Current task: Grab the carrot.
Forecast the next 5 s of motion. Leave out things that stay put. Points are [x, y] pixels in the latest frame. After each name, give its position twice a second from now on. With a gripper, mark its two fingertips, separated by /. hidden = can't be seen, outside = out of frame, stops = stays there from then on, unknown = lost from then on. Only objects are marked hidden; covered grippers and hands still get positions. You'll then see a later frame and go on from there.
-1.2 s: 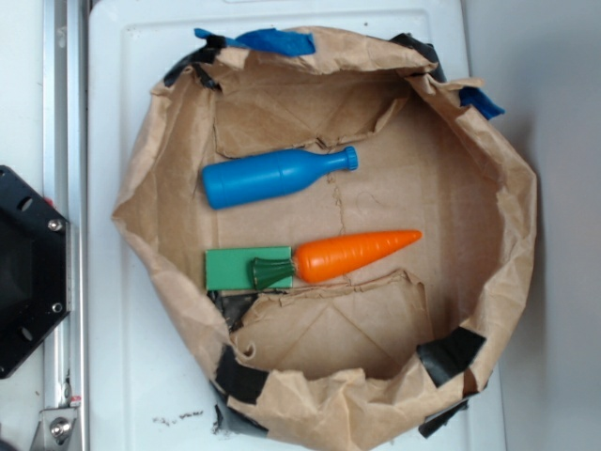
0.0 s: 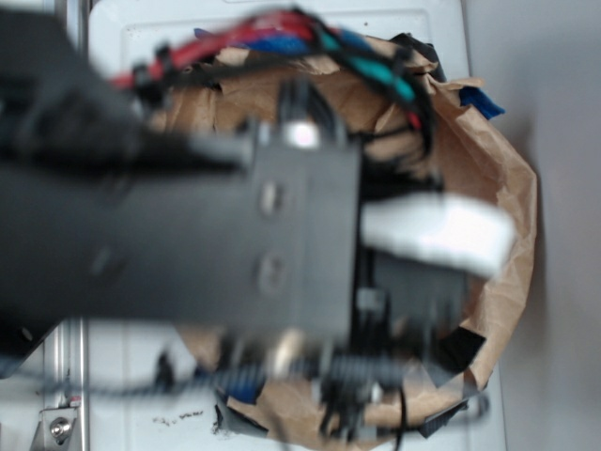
orange toy carrot: hidden hidden [332, 257] [331, 256] [337, 257] [340, 258] [343, 259] [345, 259] [347, 263] [346, 260] [345, 257]
blue plastic bottle: hidden hidden [274, 180] [273, 167] [270, 105] stops
robot's right gripper: [334, 208]/[348, 328] [277, 148]/[289, 241] [265, 184]/[275, 266] [273, 216]/[291, 298] [296, 221]/[316, 305] [321, 224]/[337, 306] [338, 216]/[349, 298] [352, 201]/[363, 283] [349, 195]/[358, 275] [344, 200]/[351, 276] [343, 212]/[349, 270]

